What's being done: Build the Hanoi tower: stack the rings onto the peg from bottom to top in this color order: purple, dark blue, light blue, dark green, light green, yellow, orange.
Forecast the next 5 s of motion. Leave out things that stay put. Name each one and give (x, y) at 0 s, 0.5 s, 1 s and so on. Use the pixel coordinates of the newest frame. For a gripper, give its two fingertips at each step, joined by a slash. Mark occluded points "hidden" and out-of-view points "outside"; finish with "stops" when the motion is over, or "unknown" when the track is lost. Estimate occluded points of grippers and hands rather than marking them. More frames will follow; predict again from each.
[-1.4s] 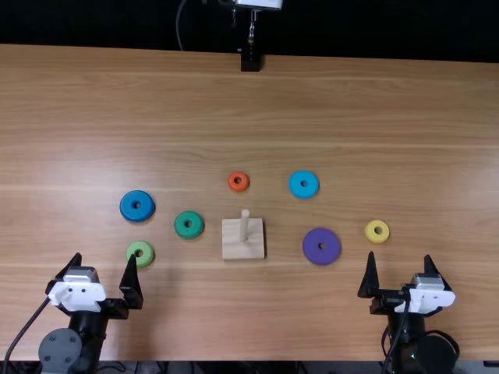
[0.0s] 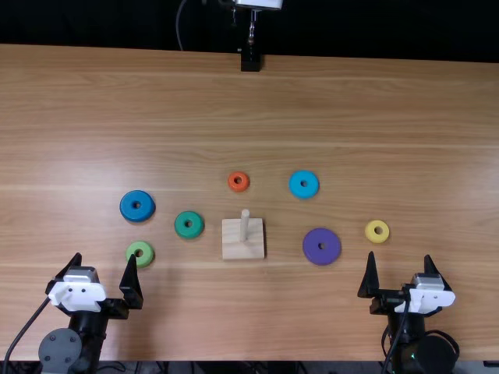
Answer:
purple ring: (321, 246) (321, 246) (321, 246) (321, 246) (321, 246) (321, 246) (321, 246) (321, 246) (321, 246) (314, 231) (306, 216)
robot's right gripper: (372, 251)/(426, 254) (379, 249)/(435, 252) (396, 221)/(461, 221) (349, 195)/(406, 184) (310, 222)/(356, 208) (304, 240)/(347, 227) (300, 237)/(342, 224) (295, 251)/(336, 236) (295, 255)/(335, 241) (299, 253)/(331, 242) (294, 228)/(329, 216)

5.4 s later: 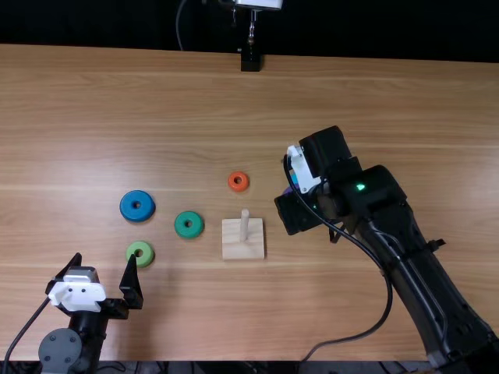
purple ring: (301, 204) (279, 200) (259, 196) (254, 198) (249, 200) (245, 204) (243, 207) (244, 209) (244, 212) (244, 227) (243, 238)
robot's right gripper: (280, 212)/(317, 194) (255, 217)/(292, 191) (239, 215)/(275, 188) (230, 215)/(267, 189) (229, 215)/(265, 190) (222, 221)/(257, 195) (222, 222)/(257, 196) (222, 223)/(257, 197) (225, 228)/(259, 203) (222, 229)/(261, 199) (197, 170)/(241, 140)

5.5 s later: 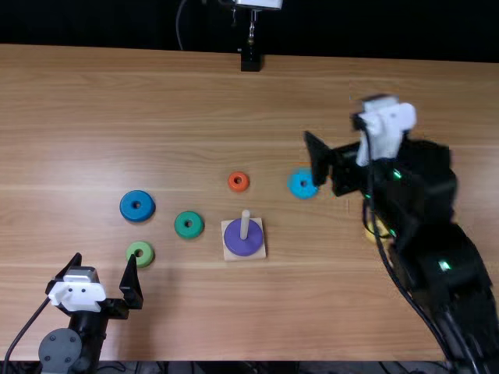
robot's left gripper: (83, 254)/(134, 255) (83, 254)/(134, 255) (83, 254)/(134, 255) (83, 254)/(134, 255) (83, 254)/(134, 255) (83, 253)/(134, 255) (81, 248)/(133, 251) (73, 244)/(127, 246) (49, 227)/(111, 229) (36, 210)/(103, 210) (65, 184)/(122, 186)
robot's right gripper: (307, 131)/(366, 113) (370, 212)/(428, 207) (366, 249)/(418, 248) (365, 253)/(417, 254) stops

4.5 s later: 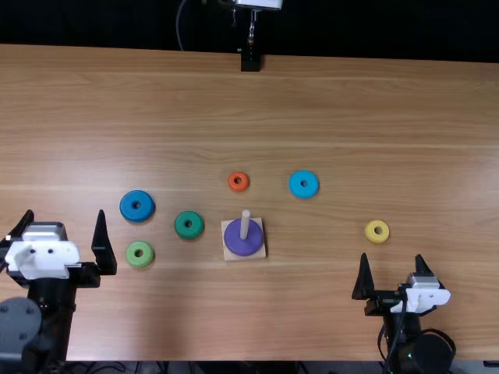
robot's left gripper: (36, 211)/(103, 211) (64, 185)/(122, 187) (91, 184)/(143, 189) (110, 199)/(158, 207) (108, 193)/(154, 199) (110, 200)/(156, 206) (112, 198)/(157, 204) (112, 200)/(157, 206) (112, 200)/(157, 206) (114, 204)/(151, 208) (116, 205)/(149, 207)

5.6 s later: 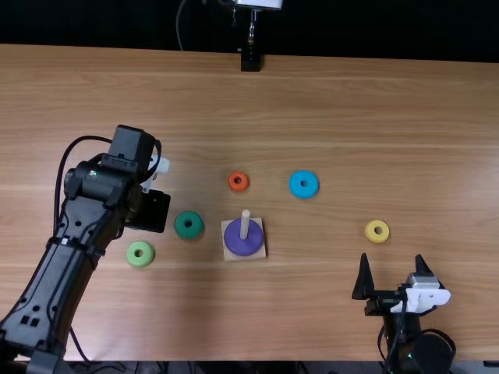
robot's left gripper: (120, 209)/(157, 215) (157, 207)/(196, 215) (195, 207)/(234, 217) (219, 203)/(258, 216) (225, 205)/(263, 218) (226, 206)/(264, 218) (226, 207)/(264, 219) (224, 203)/(271, 217) (207, 146)/(264, 155) (106, 171)/(164, 167) (74, 248)/(125, 237)

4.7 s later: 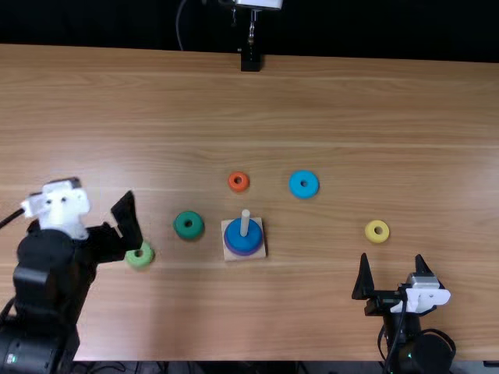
robot's left gripper: (75, 203)/(131, 193) (77, 257)/(125, 247) (74, 261)/(122, 253) (80, 255)/(132, 257) stops
robot's right gripper: (365, 253)/(417, 254) (365, 253)/(417, 254) (365, 253)/(417, 254) (365, 253)/(417, 254) (365, 253)/(417, 254) (365, 253)/(417, 254) (365, 253)/(417, 254) (376, 250)/(432, 250) (396, 225)/(460, 225) (359, 174)/(419, 165) (308, 165)/(359, 152)

